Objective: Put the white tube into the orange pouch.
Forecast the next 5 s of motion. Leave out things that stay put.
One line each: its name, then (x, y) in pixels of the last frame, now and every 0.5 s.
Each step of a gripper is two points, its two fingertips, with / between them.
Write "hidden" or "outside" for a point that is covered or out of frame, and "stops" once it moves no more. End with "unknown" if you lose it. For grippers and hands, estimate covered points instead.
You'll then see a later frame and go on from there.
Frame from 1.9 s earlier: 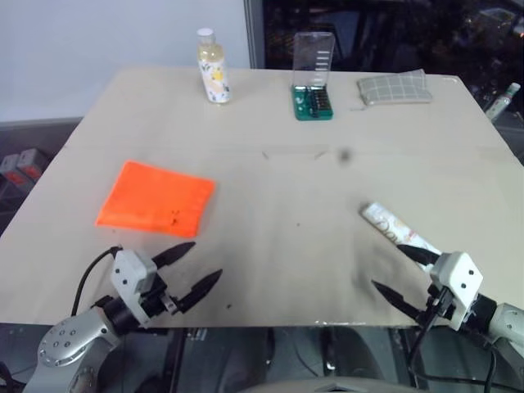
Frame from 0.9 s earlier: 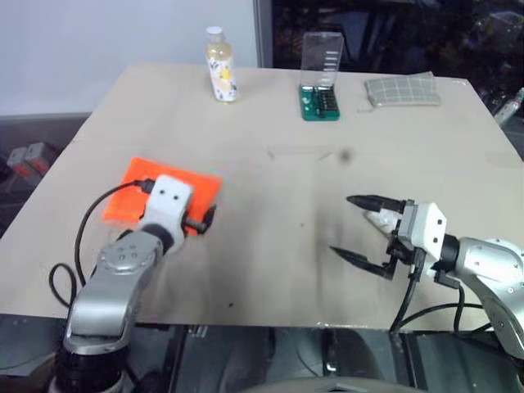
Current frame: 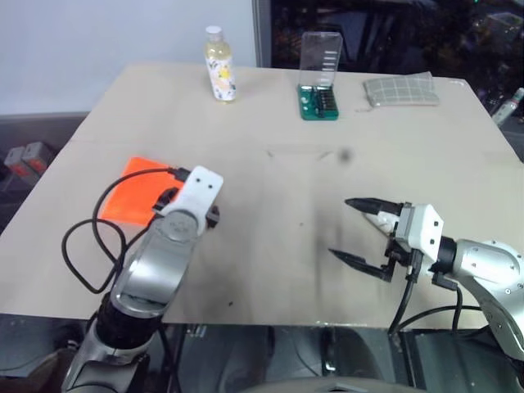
orange drawstring pouch: (161, 196) (158, 197) (207, 185) (248, 184) (259, 191) (264, 198) (268, 204) stops
left gripper: (176, 197)/(213, 210) (186, 203)/(197, 208) (227, 185)/(230, 188) (264, 185)/(266, 188) (278, 199)/(280, 202) (286, 214)/(289, 217) (292, 224)/(295, 228) (275, 201)/(277, 204) (275, 192)/(276, 195) (284, 209)/(285, 219) (290, 220)/(292, 224)
right gripper: (344, 201)/(328, 249) (342, 201)/(328, 251) (344, 199)/(327, 246) (369, 200)/(345, 235) (373, 205)/(347, 238) (370, 211)/(344, 244) (368, 216)/(341, 250) (370, 214)/(343, 246) (397, 216)/(366, 242) (406, 220)/(375, 243) (402, 225)/(380, 242)

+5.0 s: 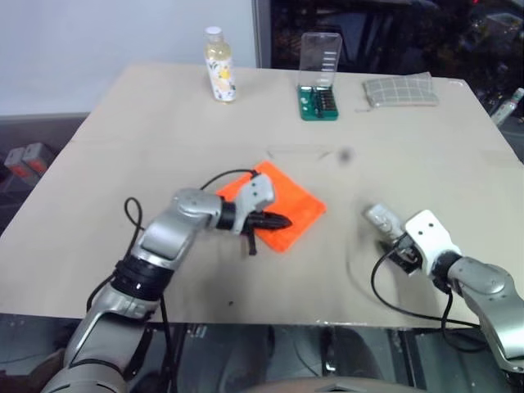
orange drawstring pouch: (269, 205) (268, 205) (267, 202) (265, 197) (265, 197) (263, 198) (255, 205) (251, 204) (250, 205) (262, 210) (265, 210)
white tube: (404, 239) (405, 234) (402, 238) (374, 246) (337, 235) (306, 215) (284, 208) (277, 200) (276, 203) (293, 209) (300, 212)
left gripper: (290, 220)/(292, 224) (286, 226)/(284, 247) (287, 228)/(289, 235) (277, 202)/(283, 208) (284, 197)/(290, 204) (294, 217)/(297, 223) (282, 205)/(287, 211) (269, 183)/(278, 189) (280, 195)/(288, 201) stops
right gripper: (402, 225)/(380, 242) (403, 227)/(392, 232) (400, 231)/(390, 235) (372, 234)/(362, 240) (338, 222)/(329, 229) (311, 207)/(303, 215) (307, 185)/(293, 206) (341, 196)/(324, 216) (293, 201)/(283, 214) (316, 207)/(310, 216) (337, 212)/(330, 226)

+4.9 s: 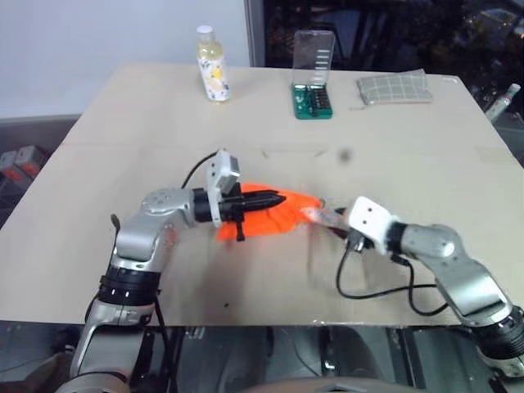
orange drawstring pouch: (265, 210) (265, 210) (265, 210) (264, 210) (263, 210) (258, 207) (258, 203) (258, 199) (271, 207) (274, 211) (273, 211)
white tube: (302, 213) (294, 209) (293, 210) (285, 210) (273, 208) (267, 205) (266, 200) (267, 195) hidden hidden hidden
left gripper: (279, 192)/(287, 198) (282, 192)/(289, 197) (280, 194)/(288, 200) (279, 195)/(287, 201) (278, 196)/(286, 202) (271, 187)/(280, 193) (269, 179)/(278, 185) (268, 172)/(278, 178) (280, 157)/(290, 171) (302, 157)/(310, 170) (323, 163)/(328, 170)
right gripper: (335, 210)/(327, 228) (344, 217)/(340, 222) (353, 221)/(349, 225) (345, 219)/(341, 223) (327, 213)/(323, 219) (335, 191)/(327, 204) (332, 173)/(325, 183) (335, 150)/(329, 159) (339, 129)/(333, 139) (328, 136)/(322, 147) (315, 145)/(311, 156)

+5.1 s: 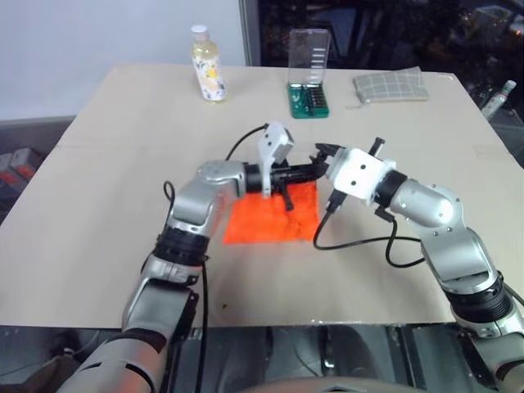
left gripper: (323, 166)/(327, 172) (318, 161)/(325, 168) (314, 169)/(322, 180) (317, 173)/(322, 181) (329, 169)/(332, 181) (325, 152)/(327, 159) (308, 180)/(310, 185) (286, 230)/(289, 235) (296, 218)/(294, 223) (301, 212)/(299, 217) (302, 213)/(300, 218)
right gripper: (315, 145)/(310, 156) (321, 146)/(316, 157) (322, 148)/(318, 159) (325, 147)/(320, 158) (328, 145)/(323, 156) (342, 151)/(325, 172) (354, 173)/(329, 198) (345, 200)/(323, 227) (324, 216)/(306, 245) (323, 204)/(304, 230) (312, 210)/(307, 219)

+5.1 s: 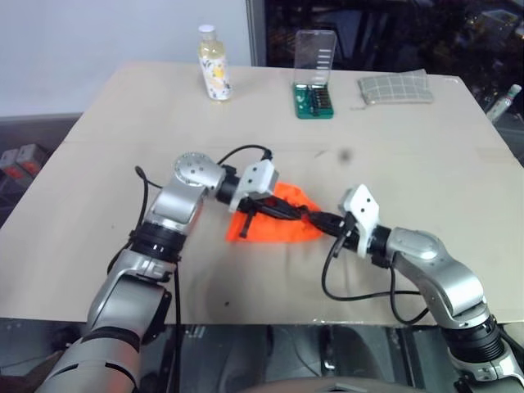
orange drawstring pouch: (273, 212) (276, 212) (276, 212) (276, 212) (276, 212) (276, 212) (276, 212) (276, 212) (285, 207) (273, 184) (271, 182)
left gripper: (302, 213)/(300, 218) (315, 185)/(318, 201) (337, 145)/(344, 158) (343, 147)/(347, 155) (343, 147)/(346, 153) (342, 146)/(351, 163) (344, 141)/(354, 160) (350, 148)/(353, 156) (332, 175)/(337, 183) (269, 138)/(271, 144) (310, 153)/(320, 174)
right gripper: (309, 213)/(308, 218) (344, 156)/(341, 160) (348, 138)/(345, 143) (347, 136)/(343, 141) (350, 135)/(346, 140) (350, 136)/(346, 141) (349, 138)/(345, 143) (350, 132)/(347, 137) (416, 59)/(413, 65) outside (477, 105)/(462, 107)

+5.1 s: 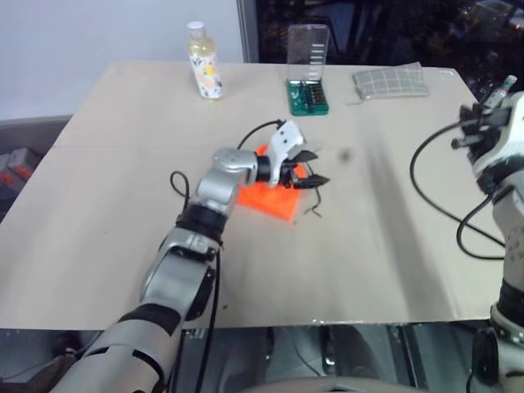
left gripper: (318, 156)/(330, 180) (239, 148)/(259, 170) (251, 153)/(272, 176) (262, 148)/(280, 173) (302, 140)/(313, 169) (331, 133)/(336, 162) (327, 143)/(328, 151) (296, 155)/(300, 161) (296, 155)/(300, 161) (283, 158)/(288, 165) (244, 158)/(258, 173)
right gripper: (477, 105)/(462, 107) (393, 169)/(368, 180) (335, 174)/(314, 186) (332, 174)/(329, 177) (351, 142)/(348, 146) (339, 142)/(335, 146) (345, 140)/(341, 147) (365, 131)/(358, 147) (375, 132)/(363, 147) (442, 134)/(404, 149) (402, 177)/(368, 198)

